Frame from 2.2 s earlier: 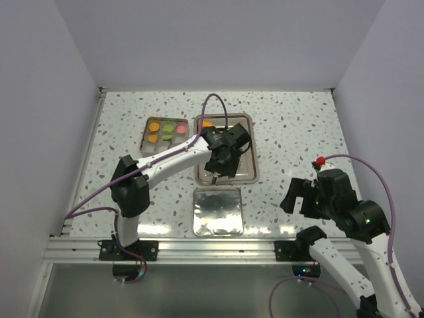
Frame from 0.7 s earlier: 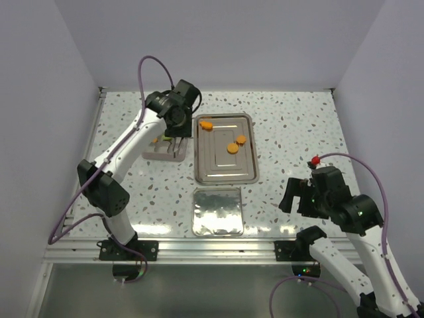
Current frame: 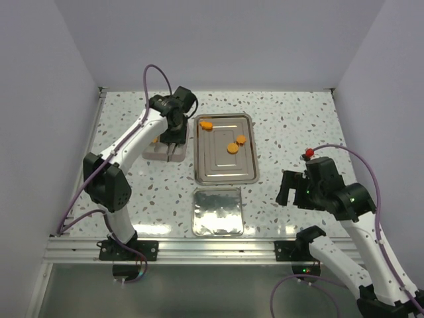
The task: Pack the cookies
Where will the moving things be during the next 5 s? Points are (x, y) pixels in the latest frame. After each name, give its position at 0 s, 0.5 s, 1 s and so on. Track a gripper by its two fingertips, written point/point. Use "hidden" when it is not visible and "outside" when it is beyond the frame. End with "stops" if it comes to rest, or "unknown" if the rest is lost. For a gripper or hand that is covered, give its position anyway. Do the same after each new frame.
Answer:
metal tongs: (174, 142) (175, 143) (175, 141) (174, 132) (177, 133) (204, 153) (221, 163) (223, 164) (221, 161) (203, 149) (176, 153)
robot's left gripper: (169, 144)/(178, 145) (169, 147)/(179, 148) (167, 149)/(180, 150) (170, 134)/(183, 135) (175, 137)/(189, 137) (198, 160)/(211, 163) (215, 170)/(227, 173) (218, 165)/(230, 168) (216, 163)/(226, 165) (202, 151)/(211, 152) (161, 159)/(172, 159)
robot's right gripper: (277, 199)/(302, 203) (276, 197)/(301, 201) (276, 197)/(300, 201) (276, 198)/(300, 201) (275, 200)/(299, 205) (278, 207)/(301, 213) (281, 205)/(304, 211) (281, 205)/(305, 211) (281, 203)/(306, 209) (275, 203)/(298, 209) (268, 200)/(290, 205)

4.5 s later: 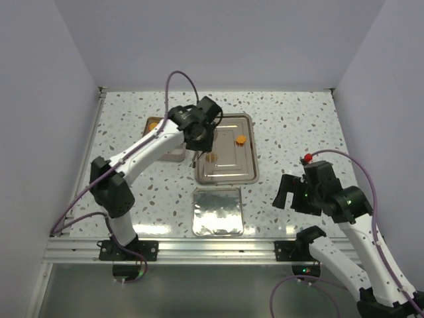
metal tongs: (201, 147) (174, 154) (159, 155) (160, 149) (161, 142) (164, 129) (181, 124) (199, 127) (203, 129) (199, 128) (187, 124)
robot's left gripper: (199, 150)/(208, 151) (160, 160)/(170, 159) (156, 157)/(166, 157) (155, 156)/(165, 156) (153, 155)/(165, 155) (156, 137)/(169, 136) (182, 129)/(195, 129) (194, 136)/(207, 136) (198, 137)/(211, 137) (200, 136)/(209, 136) (196, 129)/(205, 129)
robot's right gripper: (274, 203)/(297, 208) (268, 200)/(290, 205) (272, 202)/(295, 206) (275, 203)/(298, 206) (276, 204)/(300, 207) (279, 206)/(303, 209) (284, 201)/(309, 204) stops

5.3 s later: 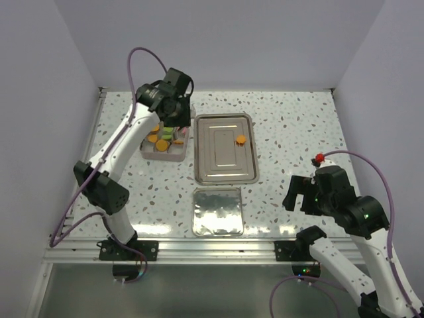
metal tongs: (179, 122) (153, 137) (138, 144) (140, 144) (142, 146) (144, 140) (160, 137) (202, 147) (225, 152) (233, 147) (228, 144)
robot's left gripper: (178, 126)/(188, 125) (144, 155)/(155, 153) (133, 151)/(143, 150) (135, 151)/(145, 149) (135, 153)/(147, 151) (135, 153)/(148, 151) (154, 135)/(168, 134) (197, 153)/(210, 155) (221, 157)/(233, 159) (229, 153)/(241, 155) (229, 152)/(237, 154)
robot's right gripper: (284, 201)/(309, 205) (281, 206)/(304, 210) (280, 208)/(304, 213) (279, 207)/(303, 212) (279, 208)/(303, 212) (279, 208)/(303, 212) (279, 208)/(303, 212) (282, 205)/(306, 210) (284, 202)/(309, 207) (286, 201)/(311, 205) (286, 201)/(311, 204)

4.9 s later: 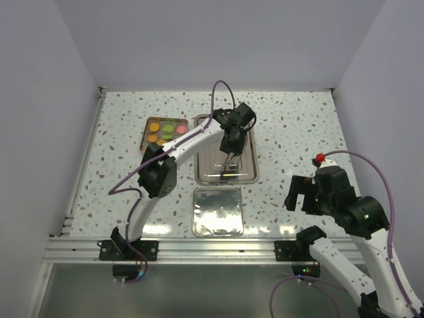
metal tongs: (234, 148) (211, 134) (179, 149) (164, 163) (169, 162) (169, 160) (159, 143) (115, 139) (117, 142) (126, 158) (129, 164)
robot's left gripper: (230, 153)/(238, 155) (214, 137)/(222, 138) (169, 141)/(179, 141) (161, 161)/(170, 161) (165, 163)/(175, 163) (164, 164)/(176, 164) (157, 145)/(169, 144) (110, 145)/(122, 140) (116, 150)/(126, 145) (122, 162)/(132, 157) (125, 171)/(140, 163)
robot's right gripper: (286, 201)/(311, 204) (286, 201)/(311, 204) (282, 199)/(307, 203) (280, 202)/(304, 205) (279, 204)/(304, 207) (280, 204)/(304, 208) (279, 205)/(303, 208) (279, 205)/(303, 209) (276, 200)/(300, 203) (273, 197)/(297, 200) (277, 201)/(302, 205)

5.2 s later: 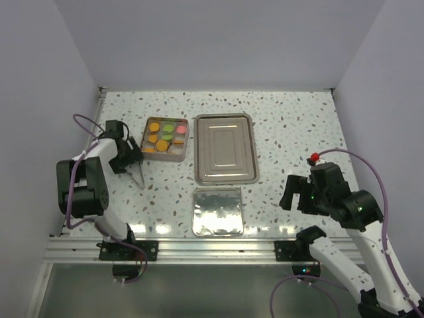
square tin lid with rabbit picture: (218, 211) (218, 211) (218, 211) (218, 211) (218, 211) (219, 209) (220, 198) (225, 178) (230, 170) (219, 157) (210, 147)
robot's left gripper: (124, 171)/(140, 162) (116, 143)/(136, 132) (151, 140)/(173, 134) (158, 171)/(179, 165) (183, 203)/(200, 202) (193, 207)/(197, 206) (196, 190)/(196, 190) (188, 160)/(188, 160) (203, 159)/(203, 159) (193, 145)/(193, 145) (183, 141)/(183, 141)
robot's right gripper: (281, 203)/(306, 207) (274, 198)/(296, 202) (258, 180)/(273, 180) (264, 186)/(280, 186) (266, 190)/(284, 190) (269, 193)/(287, 192) (265, 182)/(283, 184) (236, 137)/(248, 152) (228, 127)/(238, 145) (225, 135)/(235, 154) (224, 113)/(231, 135)

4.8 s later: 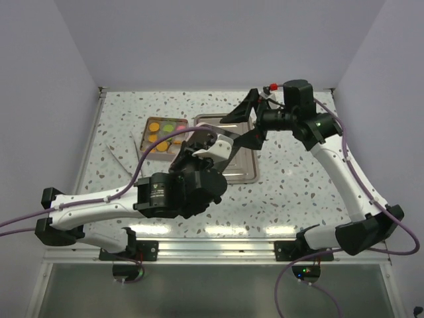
square tin lid with rabbit picture: (211, 150) (209, 142) (208, 140) (204, 139) (198, 137) (203, 132) (200, 129) (203, 123) (211, 120) (200, 131) (185, 122)
robot's left gripper: (186, 141)/(186, 141) (184, 133)/(184, 133) (186, 131)/(186, 131) (183, 129)/(183, 129) (184, 126)/(184, 126) (193, 125)/(193, 125) (193, 134)/(195, 136) (187, 132)/(208, 145) (229, 123)/(253, 147) (137, 117)/(162, 117) (139, 129)/(156, 122)
robot's right gripper: (222, 121)/(231, 142) (223, 121)/(231, 143) (227, 111)/(232, 136) (231, 115)/(236, 140) (226, 120)/(234, 146) (211, 115)/(219, 134) (217, 125)/(217, 128) (214, 113)/(215, 115) (224, 112)/(224, 114) (209, 123)/(209, 125) (194, 116)/(195, 117)

